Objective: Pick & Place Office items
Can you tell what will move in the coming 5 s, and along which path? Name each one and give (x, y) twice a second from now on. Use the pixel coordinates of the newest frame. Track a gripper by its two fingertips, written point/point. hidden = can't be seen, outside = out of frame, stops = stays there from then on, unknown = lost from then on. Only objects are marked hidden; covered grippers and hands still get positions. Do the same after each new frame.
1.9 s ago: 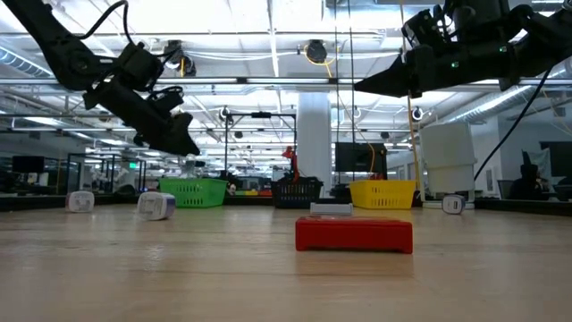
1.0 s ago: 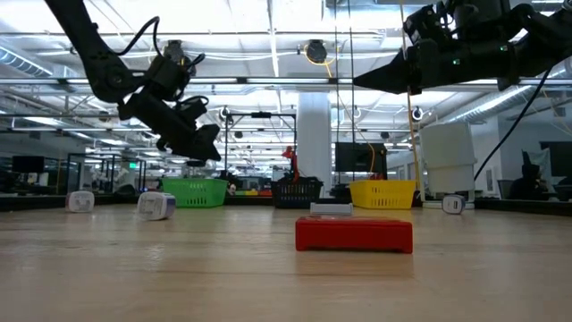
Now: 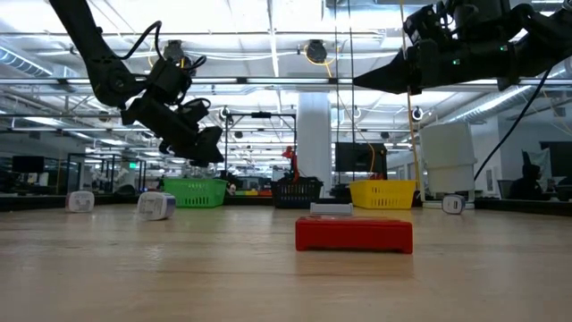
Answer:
robot's left gripper: (209, 167)/(221, 167) (204, 163)/(221, 164) (200, 159)/(215, 160) (203, 151)/(212, 153) (200, 136)/(207, 137) (207, 118)/(207, 117) (193, 116)/(192, 115) stops
robot's right gripper: (354, 79)/(354, 79) (354, 79)/(354, 79) (354, 79)/(354, 79) (354, 79)/(354, 79) (354, 79)/(354, 79) (354, 79)/(354, 79) (352, 55)/(352, 56) (353, 77)/(353, 77) (377, 96)/(377, 97) (365, 119)/(364, 126) (357, 147)/(343, 157)

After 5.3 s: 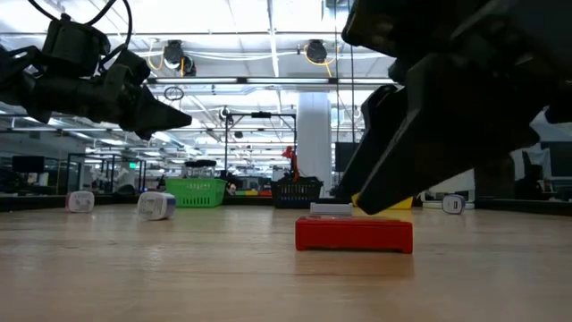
red rectangular case: (354, 234) (350, 232) (332, 228) (309, 223) (309, 223) (309, 223) (310, 223) (303, 222) (295, 221) (288, 220) (281, 221)
robot's right gripper: (362, 202)/(344, 192) (382, 229)/(363, 221) (357, 197)/(345, 192) (315, 132)/(315, 135) (314, 207)/(300, 198) (314, 227)/(301, 219) (309, 225)/(301, 221) (284, 156)/(284, 158) (294, 172)/(291, 175) (284, 202)/(285, 199) (290, 223)/(287, 220)

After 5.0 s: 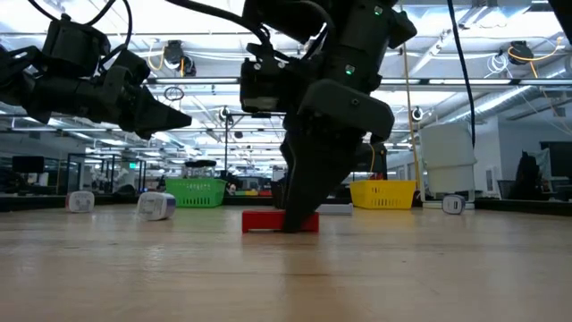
red rectangular case: (281, 221) (278, 189) (286, 176) (293, 171) (296, 190) (296, 194) stops
robot's left gripper: (192, 120)/(191, 118) (192, 120)/(191, 118) (192, 120)/(191, 118) (193, 119)/(192, 118) (192, 119)/(192, 118) (192, 110)/(190, 108) (196, 130)/(196, 130) (189, 156)/(190, 155) (172, 176)/(189, 164) (143, 217)/(160, 218) (149, 211)/(153, 212)
robot's right gripper: (290, 223)/(287, 220) (287, 189)/(286, 189) (290, 154)/(296, 153) (298, 175)/(304, 174) (295, 188)/(303, 188) (298, 157)/(307, 156) (341, 119)/(341, 119) (365, 84)/(365, 84) stops

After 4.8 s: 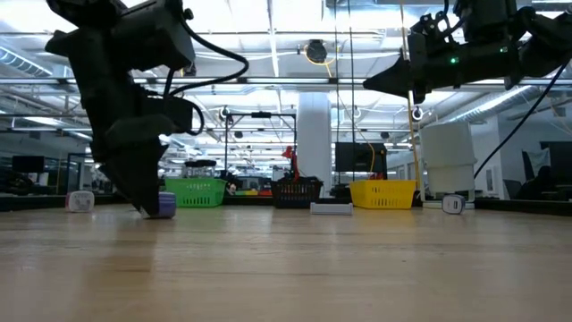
purple and white charger: (158, 205) (201, 183) (272, 179) (318, 194) (324, 206) stops
robot's left gripper: (145, 212)/(153, 213) (166, 206)/(168, 207) (287, 165)/(293, 163) (321, 197)/(325, 200) (313, 211)/(318, 215) (282, 155)/(279, 158) (256, 126)/(256, 124) (227, 137)/(227, 137) (195, 140)/(195, 139) stops
robot's right gripper: (364, 82)/(364, 82) (364, 82)/(364, 82) (364, 82)/(364, 82) (364, 83)/(364, 83) (364, 83)/(364, 83) (364, 88)/(364, 89) (359, 76)/(361, 80) (358, 75)/(358, 76) (345, 119)/(346, 119) (338, 144)/(342, 146) (329, 175)/(328, 172)

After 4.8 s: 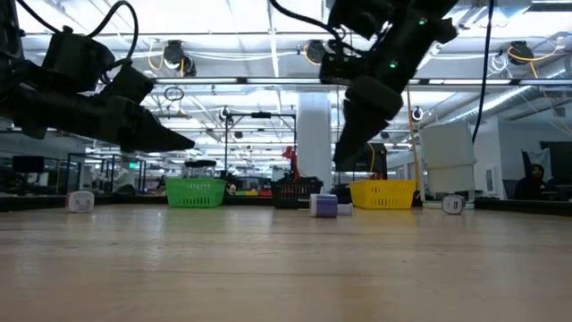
purple and white charger: (324, 206) (324, 206) (324, 206) (323, 206) (324, 187) (359, 162) (369, 182) hidden hidden hidden hidden
robot's right gripper: (332, 161)/(334, 160) (321, 176)/(318, 173) (321, 202)/(319, 199) (321, 202)/(319, 200) (321, 176)/(320, 177) (361, 139)/(368, 138) (364, 180)/(372, 179) (360, 183)/(369, 183) (364, 176)/(373, 177) (360, 180)/(371, 181) (362, 179)/(376, 180)

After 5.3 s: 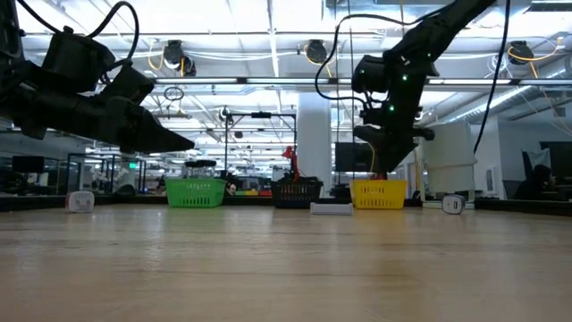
robot's left gripper: (194, 144)/(194, 144) (194, 144)/(194, 143) (194, 144)/(194, 144) (193, 146)/(192, 146) (223, 137)/(223, 137) (222, 128)/(220, 127) (140, 120)/(111, 106) (14, 81)/outside outside outside outside
robot's right gripper: (386, 172)/(390, 171) (396, 188)/(396, 188) (387, 169)/(387, 169) (381, 122)/(381, 122) (393, 89)/(393, 89) (394, 83)/(394, 83) stops

